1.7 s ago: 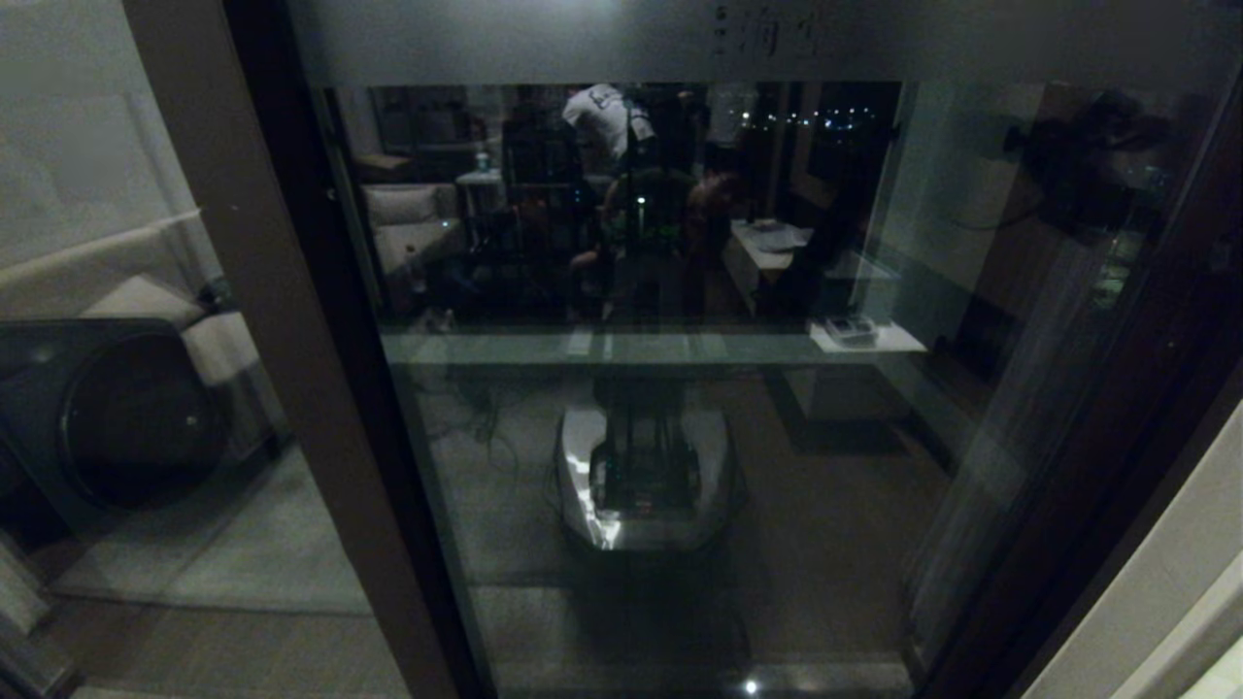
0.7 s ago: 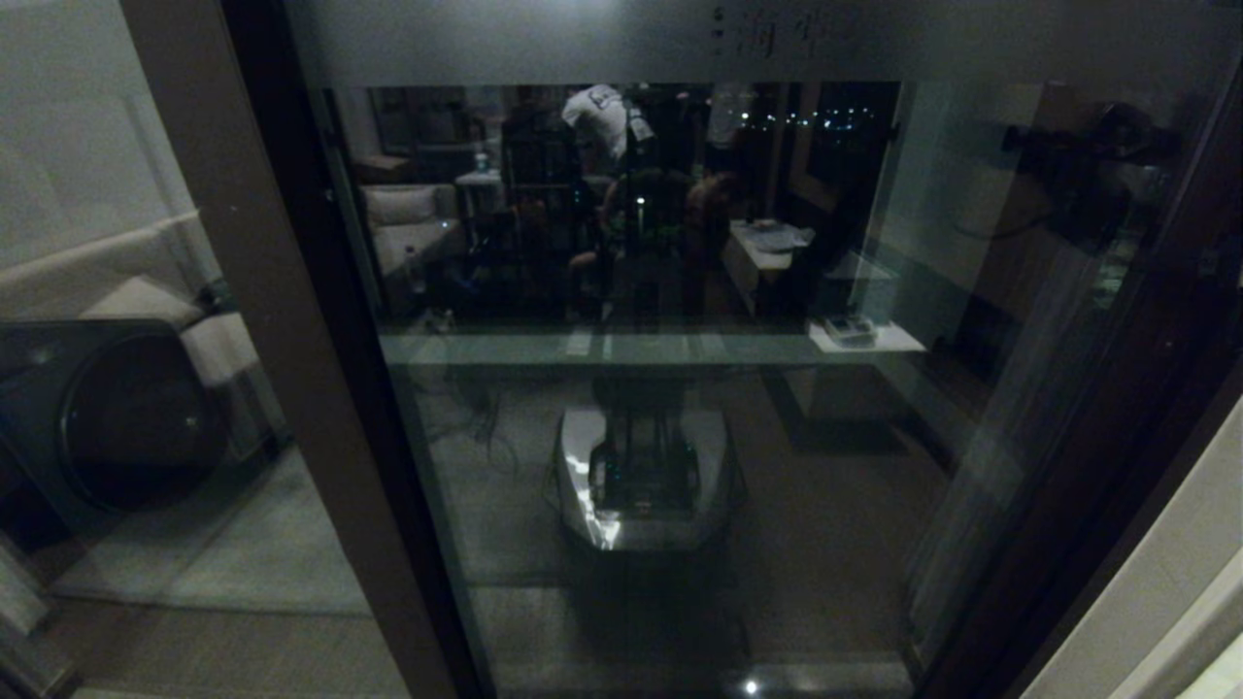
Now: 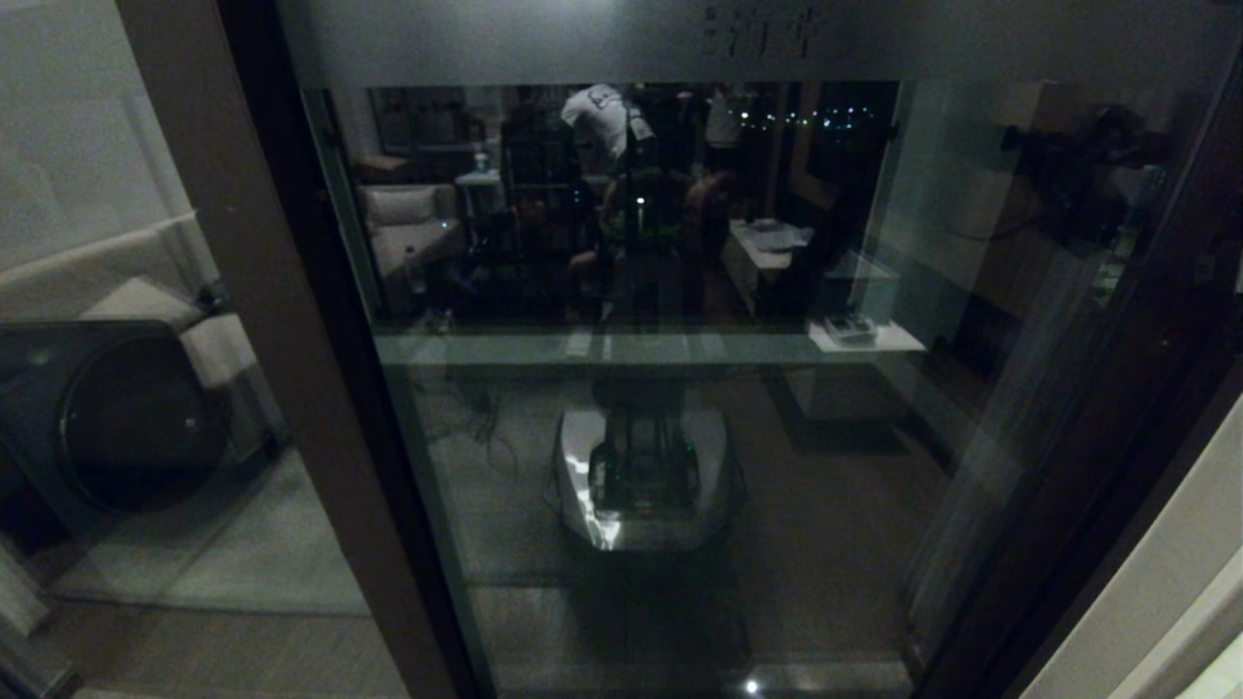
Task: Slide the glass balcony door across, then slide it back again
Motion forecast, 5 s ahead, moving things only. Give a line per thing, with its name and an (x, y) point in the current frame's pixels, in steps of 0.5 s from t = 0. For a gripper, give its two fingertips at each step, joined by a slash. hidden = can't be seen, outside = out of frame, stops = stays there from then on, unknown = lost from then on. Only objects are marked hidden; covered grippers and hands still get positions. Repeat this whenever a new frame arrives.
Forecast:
robot's right gripper: (1108, 259)/(1110, 259) (1106, 257)/(1108, 257) (1099, 255)/(1101, 255) (1120, 245)/(1122, 245) (1154, 236)/(1156, 237) (1141, 240)/(1143, 240) (1121, 249)/(1123, 249) (1101, 252)/(1103, 253) (1092, 255)/(1094, 256) (1083, 259)/(1085, 260) (1076, 260)/(1078, 260)

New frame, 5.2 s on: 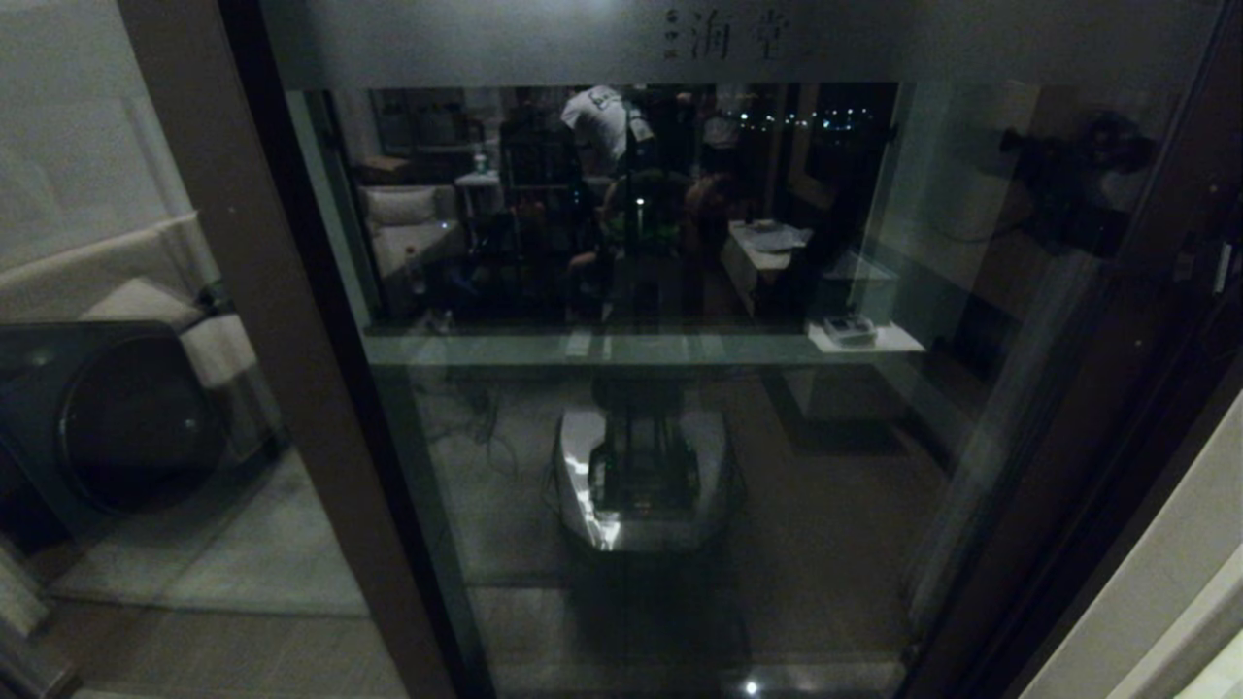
sliding glass door: (717, 334) (709, 335) (697, 336) stops
robot's right gripper: (1074, 259)/(1076, 260) (1068, 259)/(1069, 260) (1060, 261)/(1061, 262) (1056, 263)/(1058, 263) (1103, 250)/(1104, 251) (1205, 233)/(1207, 234) outside outside outside outside outside

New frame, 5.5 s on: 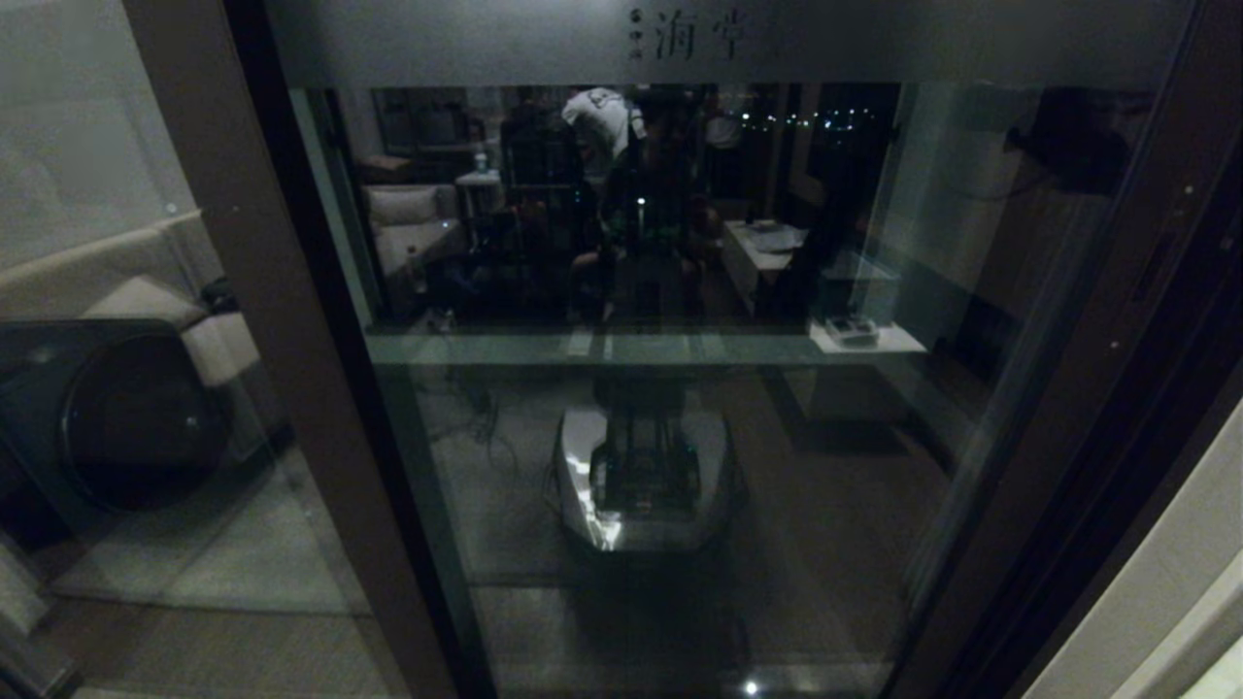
sliding glass door: (688, 336) (688, 336) (687, 336) (686, 338) (683, 338) (680, 338) (670, 338) (654, 338) (639, 338) (633, 338) (625, 338)
robot's right gripper: (1231, 217)/(1234, 217) (1196, 213)/(1199, 214) (1152, 231)/(1155, 231) (1124, 225)/(1127, 225) (1114, 215)/(1116, 215) (1106, 211)/(1109, 211) (1097, 207)/(1100, 208) (1094, 206)/(1096, 206) (1083, 201)/(1086, 201) (1068, 204)/(1070, 204) (1062, 204)/(1065, 204)

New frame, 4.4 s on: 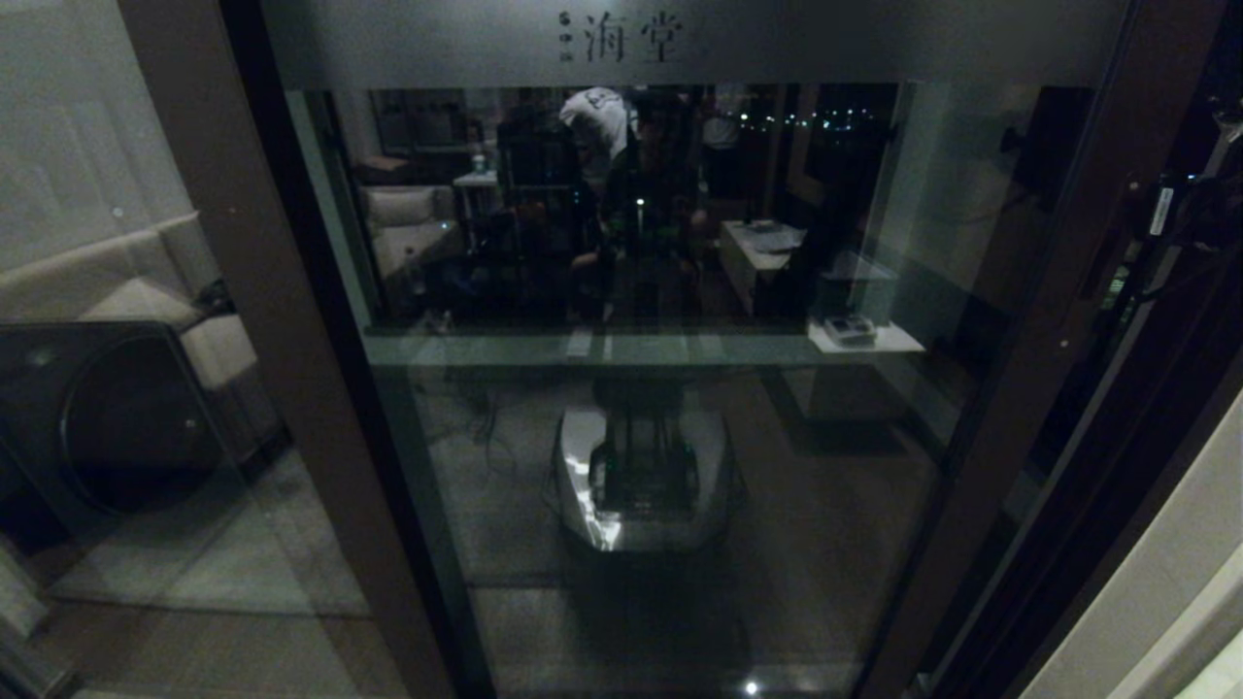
sliding glass door: (635, 338) (627, 338) (612, 338) (600, 338) (596, 338) (587, 338) (578, 338) (559, 338) (548, 338) (541, 338) (526, 338)
robot's right gripper: (1070, 204)/(1074, 204) (1062, 204)/(1065, 204) (1048, 206)/(1051, 207) (1044, 209)/(1047, 209) (1034, 213)/(1037, 213) (1029, 212)/(1032, 212) (1013, 209)/(1015, 209) (1000, 208)/(1003, 209) (987, 207)/(990, 207) (970, 205)/(973, 205) (961, 205)/(964, 206)

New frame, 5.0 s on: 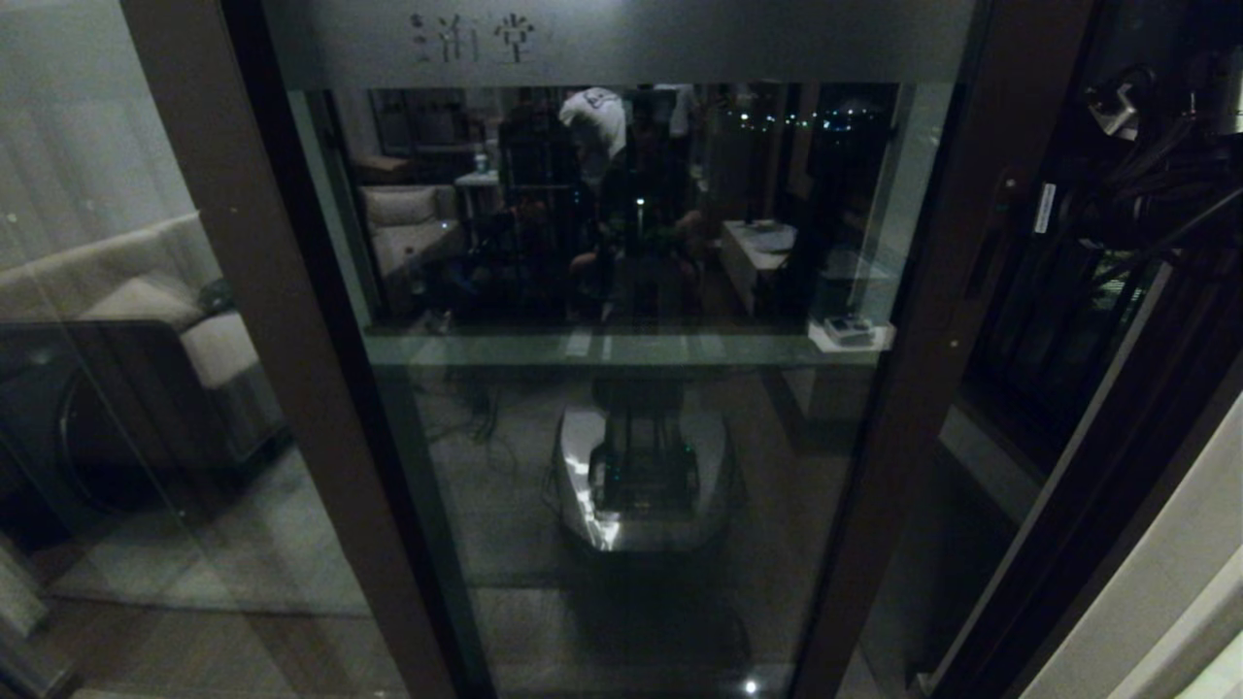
sliding glass door: (526, 338) (506, 338) (495, 338) (487, 338) (474, 340) (459, 340) (446, 340) (433, 340) (419, 340) (403, 340) (383, 342)
robot's right gripper: (961, 205)/(964, 206) (945, 199)/(948, 199) (930, 201)/(932, 201) (917, 201)/(919, 201) (903, 201)/(905, 202) (886, 203)/(888, 203) (871, 204)/(873, 204) (856, 206)/(859, 206) (837, 208)/(839, 208) (816, 211)/(818, 211) (794, 217)/(796, 217)

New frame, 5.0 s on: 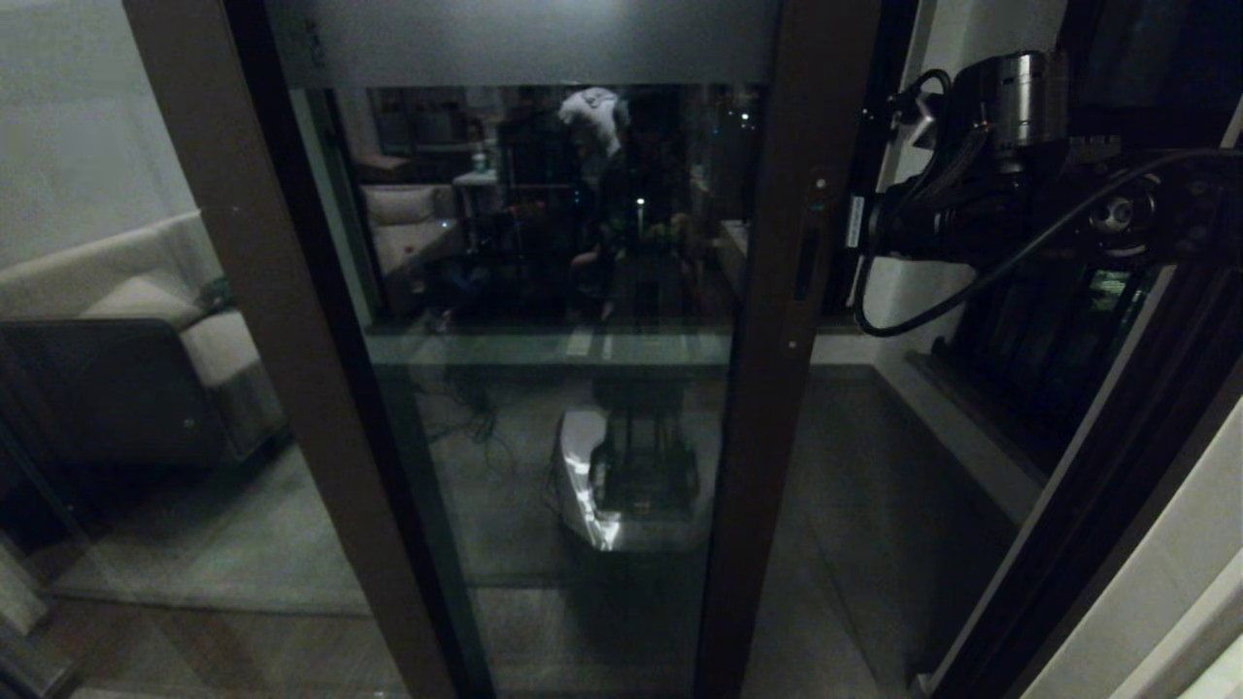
sliding glass door: (383, 342) (372, 342) (356, 342) (346, 342) (341, 343) stops
robot's right gripper: (794, 217)/(796, 217) (770, 229)/(772, 229) (748, 231)/(750, 232) (739, 237)/(742, 237) (758, 237)/(760, 238) (863, 262)/(866, 262) outside outside outside outside outside

